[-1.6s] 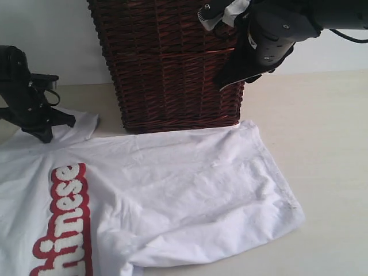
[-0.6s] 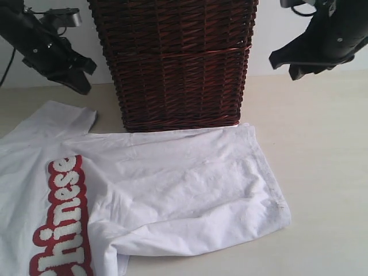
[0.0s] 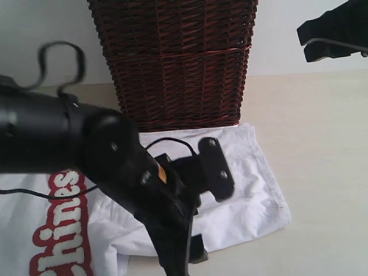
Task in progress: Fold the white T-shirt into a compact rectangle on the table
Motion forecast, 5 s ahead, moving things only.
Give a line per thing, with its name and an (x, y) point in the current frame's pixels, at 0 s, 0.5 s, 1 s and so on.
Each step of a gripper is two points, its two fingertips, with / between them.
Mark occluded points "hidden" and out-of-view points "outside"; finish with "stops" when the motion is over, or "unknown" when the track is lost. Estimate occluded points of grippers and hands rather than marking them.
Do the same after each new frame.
white T-shirt with red lettering: (120, 194) (104, 190) (88, 185) (72, 181) (66, 179) (66, 179) (66, 179) (67, 180) stops
robot's left gripper: (194, 215)/(202, 259) (187, 237)/(188, 238) (161, 172)/(161, 173) (87, 159)/(87, 159) (79, 142)/(93, 139) (144, 168)/(156, 190) (145, 164)/(158, 186) (155, 169)/(156, 172) (154, 168)/(163, 184) (152, 175)/(161, 191) (153, 177)/(158, 186)
robot's right gripper: (306, 56)/(332, 53) (301, 56)/(327, 53) (301, 56)/(327, 53) (299, 56)/(324, 53) (298, 56)/(323, 54) (298, 57)/(323, 54) (295, 56)/(320, 54) stops

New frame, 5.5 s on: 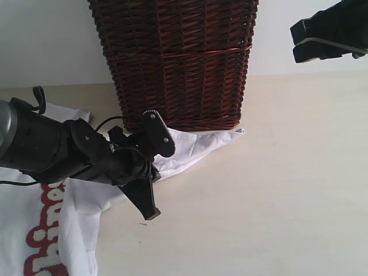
robot's left gripper: (157, 176)/(158, 178) (161, 161)/(162, 163) (165, 165)/(166, 167) (160, 170)/(163, 176) (158, 167)/(163, 178) (155, 159)/(161, 172) (160, 160)/(167, 175) (164, 162)/(174, 185) (180, 169)/(187, 187) (182, 165)/(188, 181) (187, 163)/(187, 164)

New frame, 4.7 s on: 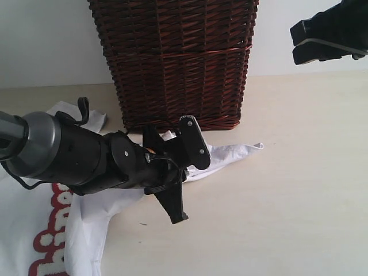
white T-shirt with red lettering: (72, 186) (76, 184) (101, 206) (112, 207) (123, 208) (126, 207) (130, 207) (140, 206) (150, 205) (154, 204) (167, 202)
robot's left gripper: (185, 172)/(185, 174) (193, 146)/(194, 148) (268, 229)/(268, 232) outside (210, 245)/(216, 268) (57, 120)/(57, 121) (63, 131)/(63, 131) (47, 156)/(47, 156) (35, 217)/(35, 217) (24, 251)/(25, 251) (25, 237)/(25, 237)
robot's right gripper: (294, 58)/(319, 55) (294, 58)/(319, 55) (294, 58)/(319, 55) (294, 60)/(319, 57) (293, 84)/(302, 83) (252, 150)/(252, 150) (256, 177)/(256, 177) (293, 140)/(293, 140) (280, 156)/(280, 156) (281, 227)/(282, 227) (295, 188)/(295, 188)

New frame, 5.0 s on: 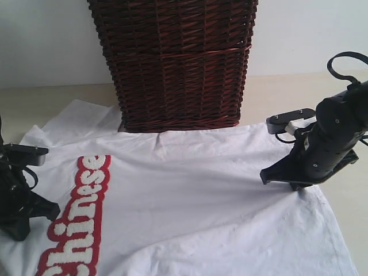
white T-shirt with red lettering: (167, 202) (175, 200) (174, 200) (172, 200) (168, 200) (164, 201) (161, 201) stops
robot's left gripper: (25, 237)/(25, 237) (14, 208)/(25, 211) (20, 259)/(33, 264) outside outside outside outside outside outside outside (12, 232)/(13, 232)
robot's right gripper: (295, 188)/(295, 188) (292, 185)/(292, 185) (267, 147)/(268, 147) (266, 148)/(266, 148) (267, 156)/(267, 156) (286, 193)/(286, 193) (282, 194)/(283, 194) (254, 163)/(254, 163) (251, 149)/(251, 148) stops

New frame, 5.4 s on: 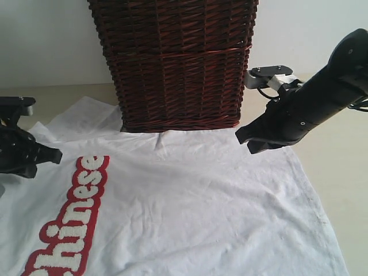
white T-shirt with red lettering: (161, 201) (155, 200) (149, 199) (149, 199) (149, 199) (149, 199) (147, 199) (145, 199) (145, 199) (144, 199) (150, 200)
robot's left gripper: (34, 173)/(35, 173) (46, 139)/(46, 139) (34, 116)/(34, 116) outside outside outside outside outside outside outside outside
robot's right gripper: (250, 149)/(250, 149) (250, 140)/(250, 140) (251, 138)/(251, 138) (247, 136)/(247, 136) (235, 136)/(235, 136) (233, 139)/(233, 139) (231, 140)/(232, 140) (227, 140)/(227, 140) (245, 153)/(245, 153) (270, 211)/(271, 211) (302, 222)/(302, 222)

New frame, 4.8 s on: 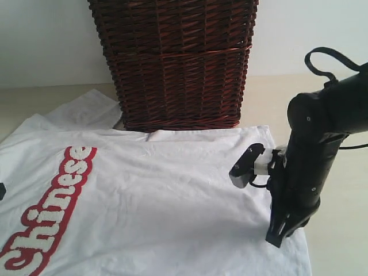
white T-shirt with red lettering: (144, 200) (160, 201) stops
robot's left gripper: outside outside outside outside outside (6, 183)/outside (1, 195)/outside stops
robot's right gripper: (284, 233)/(284, 233) (318, 210)/(318, 210) (298, 178)/(299, 177) (291, 171)/(291, 171) (290, 172)/(290, 172) (287, 170)/(287, 170) (286, 171)/(286, 171) (293, 206)/(293, 197) (299, 219)/(295, 167) (317, 233)/(303, 176) (325, 226)/(302, 173)

